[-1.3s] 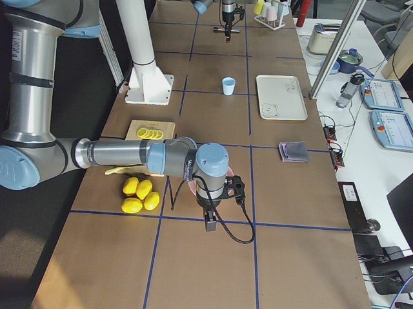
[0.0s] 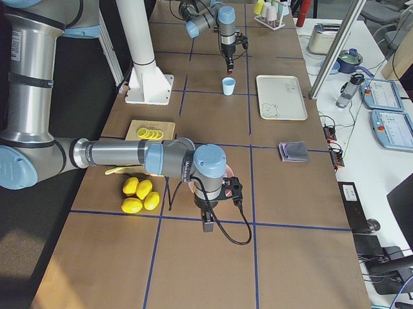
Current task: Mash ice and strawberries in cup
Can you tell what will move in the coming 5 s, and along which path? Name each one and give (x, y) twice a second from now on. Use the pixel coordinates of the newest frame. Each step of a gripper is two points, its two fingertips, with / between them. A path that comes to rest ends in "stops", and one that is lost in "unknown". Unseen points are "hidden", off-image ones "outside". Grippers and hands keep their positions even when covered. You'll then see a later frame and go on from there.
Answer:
steel muddler with black tip: (226, 30) (226, 30) (226, 30) (226, 30) (226, 30) (226, 30) (226, 30) (226, 30) (228, 29) (232, 27) (236, 25)
robot's left gripper: (229, 72)/(230, 74) (229, 71)/(230, 76) (228, 64)/(230, 73) (234, 43)/(232, 51) (234, 26)/(231, 33) (232, 26)/(229, 33) (232, 29)/(230, 35) (232, 29)/(230, 35) (232, 30)/(230, 35) (232, 32)/(231, 34) (242, 27)/(241, 28)

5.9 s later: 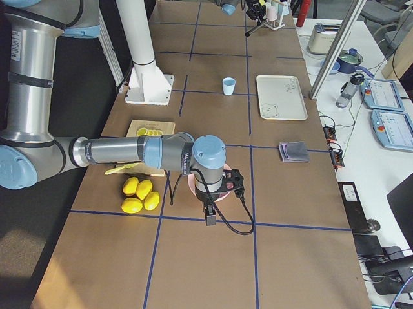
steel muddler with black tip: (257, 28) (246, 39) (238, 49) (235, 57) (231, 65) (230, 71) (230, 71) (236, 61) (243, 49) (243, 45) (243, 40)
robot's left gripper: (263, 27)/(259, 28) (252, 36)/(247, 37) (241, 43)/(236, 44) (237, 53)/(232, 54) (234, 62)/(229, 63) (232, 66)/(228, 67) (231, 67)/(227, 68) (239, 55)/(234, 56) (247, 45)/(242, 46) (248, 48)/(244, 50) (250, 47)/(246, 50)

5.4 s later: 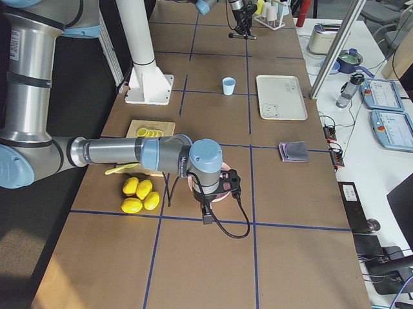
steel muddler with black tip: (243, 36) (239, 31) (235, 25) (231, 20) (229, 23) (228, 27) stops
robot's left gripper: (249, 38)/(246, 41) (247, 26)/(246, 29) (241, 19)/(240, 22) (236, 21)/(235, 24) (235, 26)/(235, 28) (232, 28)/(231, 31) (232, 24)/(231, 30) (235, 3)/(233, 9) outside stops

